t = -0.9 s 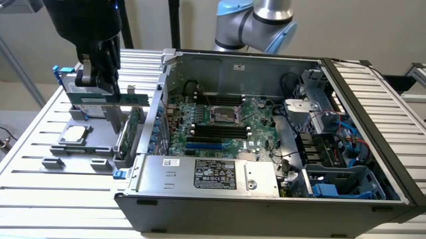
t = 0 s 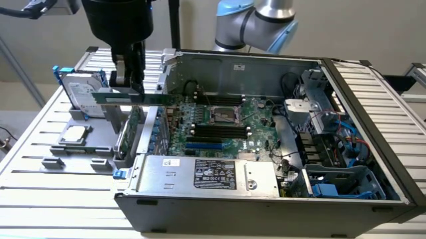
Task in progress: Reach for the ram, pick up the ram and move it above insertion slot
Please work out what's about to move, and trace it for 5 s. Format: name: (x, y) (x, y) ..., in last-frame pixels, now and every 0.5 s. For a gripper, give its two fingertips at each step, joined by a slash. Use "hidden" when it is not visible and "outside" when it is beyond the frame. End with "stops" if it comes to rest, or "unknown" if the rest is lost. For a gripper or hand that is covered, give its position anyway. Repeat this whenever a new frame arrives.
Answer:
green RAM stick: (132, 99) (146, 99) (160, 99) (173, 98) (183, 95) (191, 91) (198, 86) (205, 83) (211, 80) (216, 78) (221, 77)
gripper: (140, 98)/(140, 100) (154, 98)/(154, 100) (167, 99)/(167, 100) (180, 98)/(180, 99) (191, 95)/(191, 97) (198, 91)/(198, 92) (205, 87)/(205, 88) (211, 83)/(211, 84) (217, 80)/(217, 81) (223, 78)/(223, 80) (228, 77)/(228, 78)

